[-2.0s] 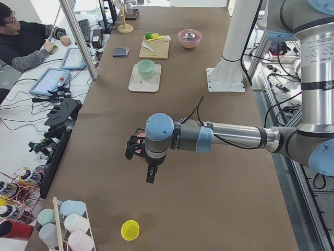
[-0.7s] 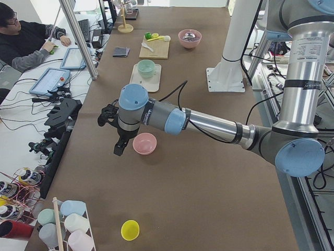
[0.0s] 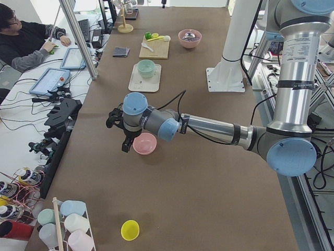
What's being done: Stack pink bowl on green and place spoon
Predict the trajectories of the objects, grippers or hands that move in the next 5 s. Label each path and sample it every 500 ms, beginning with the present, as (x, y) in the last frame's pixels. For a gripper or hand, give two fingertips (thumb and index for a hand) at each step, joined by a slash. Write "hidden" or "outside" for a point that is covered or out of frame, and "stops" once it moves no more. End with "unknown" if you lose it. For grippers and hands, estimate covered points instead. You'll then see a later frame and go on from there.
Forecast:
small pink bowl: (145, 144) (145, 144) (145, 144) (145, 144) (145, 137) (145, 126) (146, 89) (147, 76) (147, 70) (147, 64) (147, 64)
left gripper: (125, 152)/(127, 150) (129, 156)/(131, 153) (133, 160)/(136, 155) (136, 158)/(138, 155) (136, 150)/(138, 148) (137, 138)/(138, 136) (143, 98)/(144, 96) (145, 83)/(146, 82) (146, 77)/(147, 75) (147, 70)/(148, 68) (148, 69)/(148, 68)
right gripper: (163, 8)/(164, 8) (162, 12)/(164, 12) (162, 17)/(163, 17) (162, 18)/(163, 17) stops

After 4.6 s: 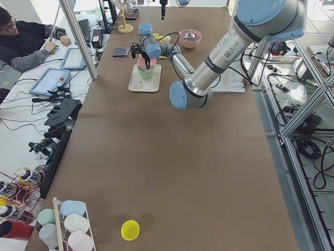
left gripper: (148, 68)/(148, 67) (148, 70)/(148, 68) (148, 71)/(148, 69) (148, 72)/(148, 69) (148, 72)/(148, 69) (147, 73)/(148, 70) (147, 74)/(148, 71) (145, 83)/(145, 80) (135, 115)/(138, 112) (120, 168)/(127, 166) (118, 190)/(125, 187)
right gripper: (162, 20)/(163, 19) (162, 20)/(163, 19) (162, 20)/(163, 19) (162, 20)/(163, 19) (162, 20)/(163, 19) (161, 20)/(163, 20) (161, 20)/(162, 20) (159, 21)/(161, 21) (156, 25)/(158, 24) (154, 30)/(156, 29) (149, 38)/(151, 37)
hand on the right: (62, 43)/(67, 45) (62, 43)/(67, 45) (62, 43)/(67, 45) (62, 43)/(67, 45) (62, 43)/(67, 45) (62, 43)/(67, 45) (62, 43)/(67, 45) (62, 43)/(67, 45) (55, 39)/(58, 39) (37, 26)/(36, 24) (26, 24)/(23, 20)

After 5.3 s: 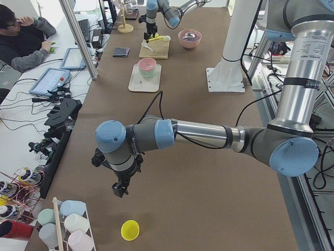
white spoon: (147, 47) (147, 47) (147, 47) (147, 47) (147, 47) (147, 47) (145, 45) (144, 47) (146, 55) (148, 61) (150, 66)
left gripper: (118, 197)/(126, 193) (119, 198)/(127, 195) (120, 199)/(127, 196) (120, 199)/(128, 196) (121, 200)/(129, 196) (122, 200)/(129, 196) (122, 199)/(129, 195) (122, 199)/(130, 195) (124, 199)/(131, 196) (126, 201)/(133, 197) (129, 201)/(135, 197)
right gripper: (146, 43)/(149, 42) (148, 46)/(151, 45) (149, 50)/(153, 48) (149, 50)/(153, 48) (149, 51)/(153, 49) (149, 51)/(152, 49) (148, 49)/(150, 48) (148, 51)/(150, 49) (152, 57)/(154, 55) (155, 61)/(156, 59) (154, 61)/(155, 59)
hand on the right: (20, 24)/(17, 19) (21, 19)/(18, 14) (21, 15)/(18, 10) stops

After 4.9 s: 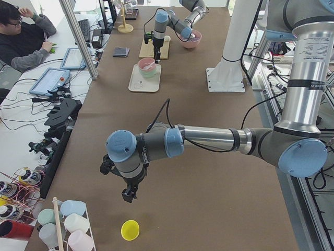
left gripper: (128, 202)/(135, 198) (131, 198)/(136, 194) (134, 194)/(138, 191) (138, 193)/(140, 189) (141, 191)/(143, 188) (145, 190)/(146, 187) (153, 194)/(153, 191) (155, 194)/(155, 190) stops
right gripper: (156, 63)/(157, 62) (149, 53)/(150, 51) (143, 42)/(144, 40) (151, 29)/(152, 28) (158, 17)/(159, 17) (165, 6)/(167, 6) (171, 6)/(172, 6) stops

